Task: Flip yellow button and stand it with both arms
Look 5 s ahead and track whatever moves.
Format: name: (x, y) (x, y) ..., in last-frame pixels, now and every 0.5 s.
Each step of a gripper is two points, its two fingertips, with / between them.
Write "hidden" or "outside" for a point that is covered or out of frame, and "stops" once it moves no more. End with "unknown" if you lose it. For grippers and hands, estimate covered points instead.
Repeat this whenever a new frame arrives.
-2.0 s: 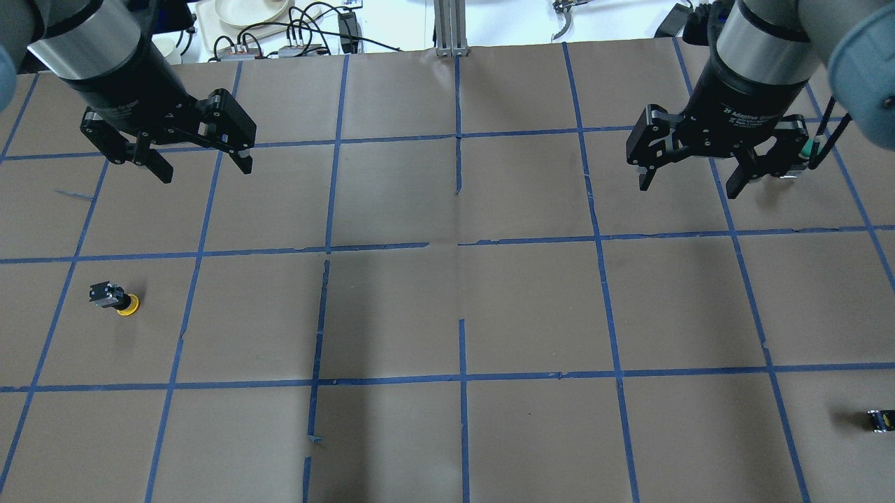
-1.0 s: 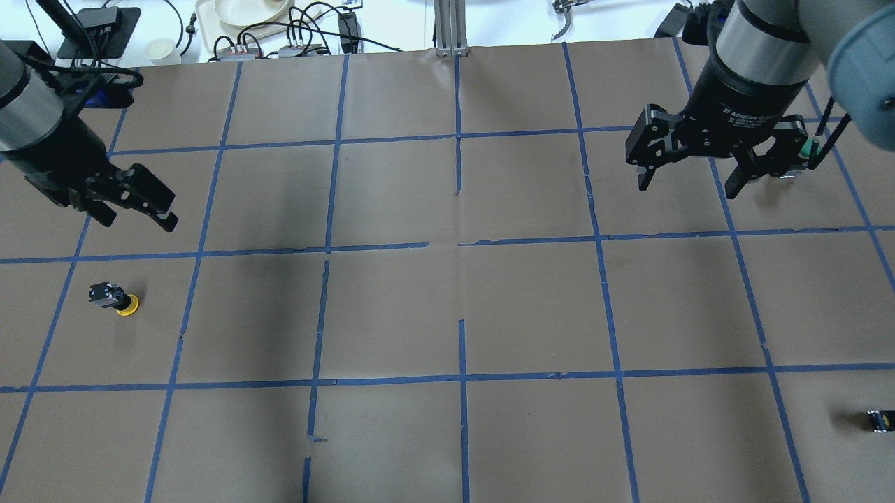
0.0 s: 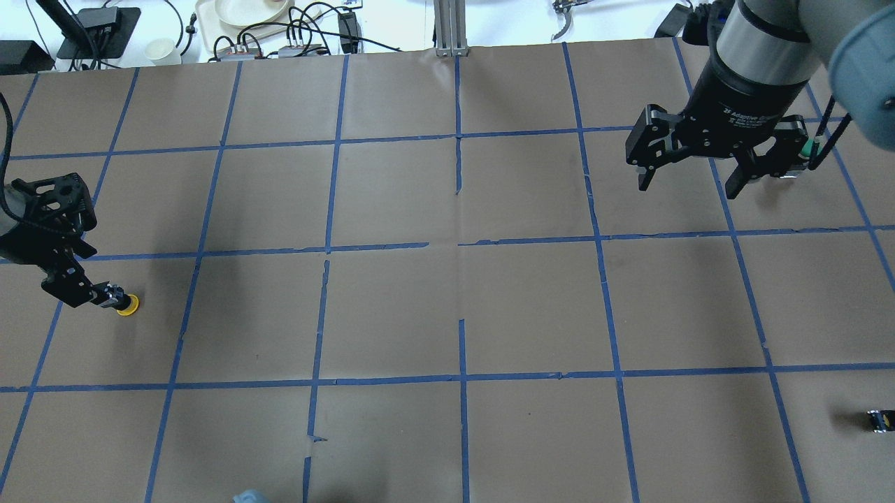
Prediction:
yellow push button: (115, 299) (115, 299) (115, 299) (115, 299) (119, 301) (150, 297) (206, 284) (289, 236) (367, 174) (411, 133) (429, 112)
robot's left gripper: (91, 256)/(103, 297) (100, 266)/(95, 313) (100, 274)/(92, 321) (103, 276)/(95, 318) (104, 289)/(101, 306) (122, 289)/(122, 306) (184, 276)/(188, 289) (275, 231)/(282, 233) (357, 186)/(362, 175) (397, 134)/(396, 114) (419, 122)/(417, 100)
robot's right gripper: (646, 185)/(726, 193) (645, 186)/(725, 194) (645, 186)/(725, 194) (645, 186)/(725, 194) (645, 182)/(725, 190) (645, 181)/(724, 189) (641, 181)/(720, 189) (601, 162)/(670, 191) (547, 100)/(593, 161) (515, 70)/(544, 145) (493, 36)/(515, 121)

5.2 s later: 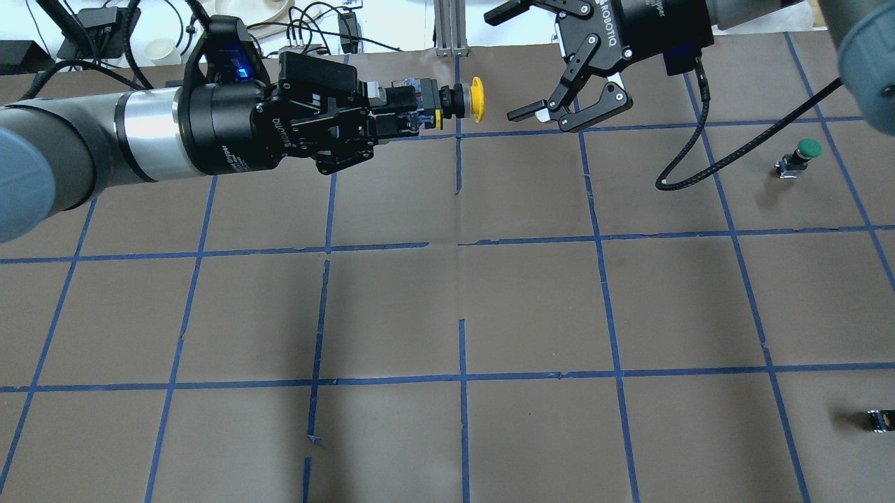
yellow push button: (436, 103) (436, 103) (436, 102) (436, 100) (439, 96) (484, 106) (529, 116) (574, 127) (700, 187) (778, 217) (804, 232)
robot's left gripper: (420, 122)/(418, 100) (420, 120)/(418, 98) (420, 119)/(418, 97) (420, 123)/(419, 101) (420, 121)/(419, 98) (416, 130)/(412, 88) (399, 167)/(401, 109) (365, 192)/(386, 144) (290, 204)/(336, 186) (238, 206)/(298, 205) (225, 184)/(292, 184)
robot's right gripper: (487, 27)/(508, 116) (476, 50)/(497, 139) (465, 42)/(482, 132) (460, 58)/(471, 121) (458, 70)/(466, 111) (460, 68)/(468, 109) (498, 70)/(506, 109) (588, 96)/(601, 129) (699, 158)/(722, 176) (785, 199)/(812, 201) (807, 229)/(832, 224)

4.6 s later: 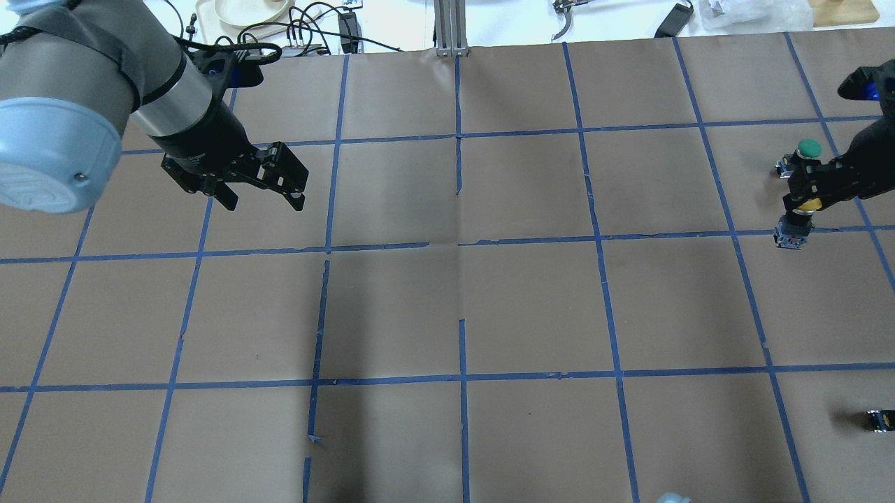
yellow push button: (797, 224) (807, 235) (817, 246) (827, 257) (834, 262) (837, 268) stops
robot's left gripper: (238, 204)/(300, 204) (221, 181)/(289, 181) stops
robot's right gripper: (795, 208)/(822, 208) (809, 234)/(833, 228) (828, 246)/(848, 238) (830, 251)/(848, 242) (842, 257)/(860, 247) (843, 263)/(863, 254) (852, 263)/outside (850, 235)/outside (794, 191)/(865, 202) (704, 198)/(782, 208) (646, 207)/(724, 210)

